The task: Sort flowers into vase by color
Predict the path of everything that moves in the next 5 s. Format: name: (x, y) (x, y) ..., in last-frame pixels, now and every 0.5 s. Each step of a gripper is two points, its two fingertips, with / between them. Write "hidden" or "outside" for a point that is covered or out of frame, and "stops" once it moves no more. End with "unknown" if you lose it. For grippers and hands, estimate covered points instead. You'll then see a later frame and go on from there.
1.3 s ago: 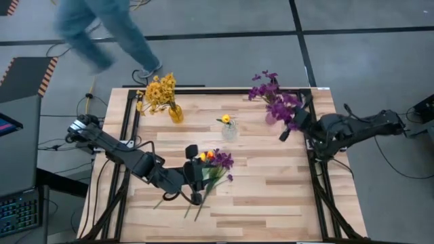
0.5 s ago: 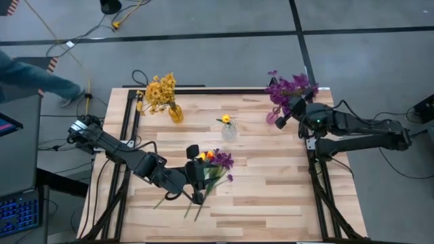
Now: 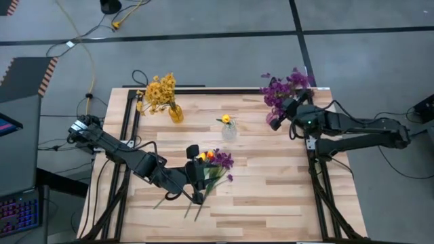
purple flower bunch: (275, 94) (276, 95) (276, 96) (276, 96) (275, 96) (273, 98) (271, 98) stops
robot's right gripper: (272, 100)/(273, 98) (271, 98)/(272, 97) (269, 103)/(270, 102) (268, 104)/(270, 103) (268, 105)/(270, 103) (266, 106)/(270, 104) (265, 107)/(271, 103) (264, 107)/(272, 102) (264, 108)/(272, 102) (264, 111)/(272, 105) (264, 112)/(272, 106)

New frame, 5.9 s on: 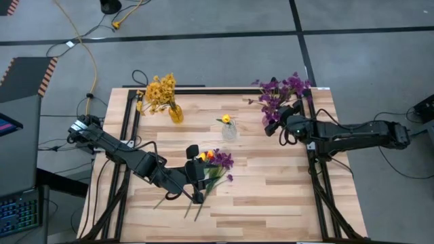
robot's left gripper: (218, 167)/(219, 176) (218, 167)/(219, 176) (218, 167)/(219, 176) (213, 165)/(214, 174) (188, 147)/(191, 155) (187, 147)/(190, 154) (187, 148)/(190, 156) (187, 153)/(190, 160) (187, 156)/(190, 163) (194, 167)/(197, 174) (191, 174)/(195, 180)
robot's right gripper: (265, 111)/(273, 105) (265, 112)/(273, 105) (265, 112)/(273, 105) (265, 112)/(273, 105) (270, 111)/(278, 104) (270, 113)/(277, 105) (274, 118)/(279, 110) (274, 125)/(278, 116) (277, 125)/(280, 116) (274, 141)/(275, 132) (263, 155)/(265, 144)

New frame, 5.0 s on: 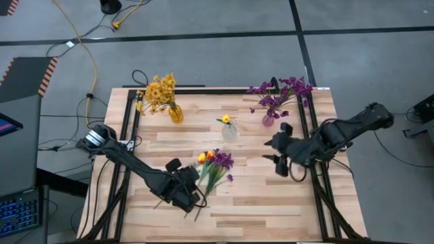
yellow tulip: (182, 179) (182, 179) (182, 179) (182, 179) (182, 179) (183, 178) (191, 168) (203, 162) (211, 162) (212, 146) (215, 129)
robot's left gripper: (191, 174)/(195, 180) (188, 168)/(193, 174) (191, 168)/(195, 173) (190, 168)/(193, 172) (194, 171)/(194, 172) (196, 169)/(196, 169) (201, 159)/(201, 159) (212, 157)/(212, 158) (219, 164)/(219, 164) (220, 142)/(220, 142) (222, 130)/(222, 130)
robot's right gripper: (263, 155)/(265, 144) (258, 169)/(260, 157) (254, 172)/(256, 161) (251, 172)/(253, 161) (254, 166)/(256, 154) (263, 153)/(266, 142) (269, 148)/(273, 137) stops

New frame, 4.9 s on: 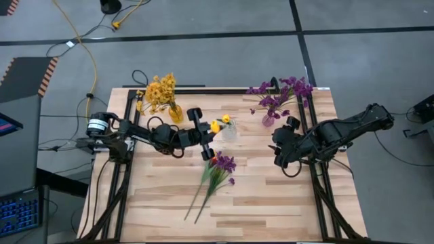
yellow tulip: (214, 130) (216, 127) (220, 124) (224, 122) (226, 119) (228, 117) (231, 115) (230, 117) (230, 119) (231, 121) (232, 123)
yellow tulip: (227, 123) (227, 123) (228, 122) (229, 122) (229, 120) (225, 119) (222, 117) stops
robot's left gripper: (222, 129)/(222, 129) (221, 125)/(222, 125) (223, 122)/(223, 122) (228, 121)/(228, 122) (229, 120)/(229, 120) (232, 117)/(232, 117) (233, 116)/(233, 117) (232, 112)/(233, 117) (231, 111)/(234, 119) (232, 114)/(235, 124) (233, 119)/(236, 129)

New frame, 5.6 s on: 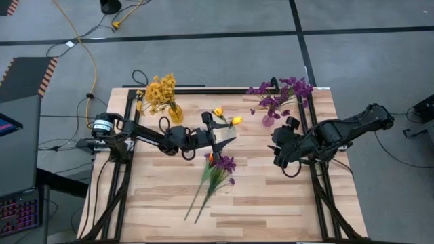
orange-yellow tulip: (202, 182) (202, 182) (202, 182) (202, 182) (202, 182) (203, 182) (206, 183) (208, 183) (213, 179) (223, 169) (230, 160)
robot's left gripper: (233, 126)/(236, 137) (231, 134)/(234, 145) (222, 157)/(224, 168) (206, 169)/(209, 178) (199, 170)/(203, 178) (204, 172)/(207, 180) (204, 170)/(208, 178) (205, 173)/(206, 175) (211, 172)/(211, 172) (221, 164)/(221, 165) (241, 161)/(241, 162)
robot's right gripper: (268, 146)/(271, 135) (268, 146)/(271, 135) (267, 146)/(271, 135) (267, 146)/(271, 135) (254, 152)/(258, 142) (249, 156)/(253, 147) stops

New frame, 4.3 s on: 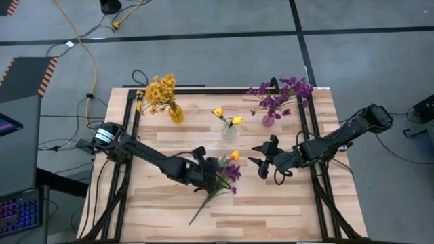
orange-yellow tulip: (218, 174) (231, 163) (229, 157) (218, 147) (219, 135) (220, 132) (224, 132) (228, 132) (233, 127) (237, 121) (236, 118)
robot's left gripper: (217, 165)/(218, 166) (233, 160)/(233, 160) (236, 158)/(236, 158) (224, 146)/(224, 146) (226, 132)/(226, 132) (226, 131)/(226, 132) (230, 132)/(230, 132) (231, 131)/(231, 132) (238, 129)/(238, 129) (240, 124)/(240, 124) (238, 118)/(240, 122)

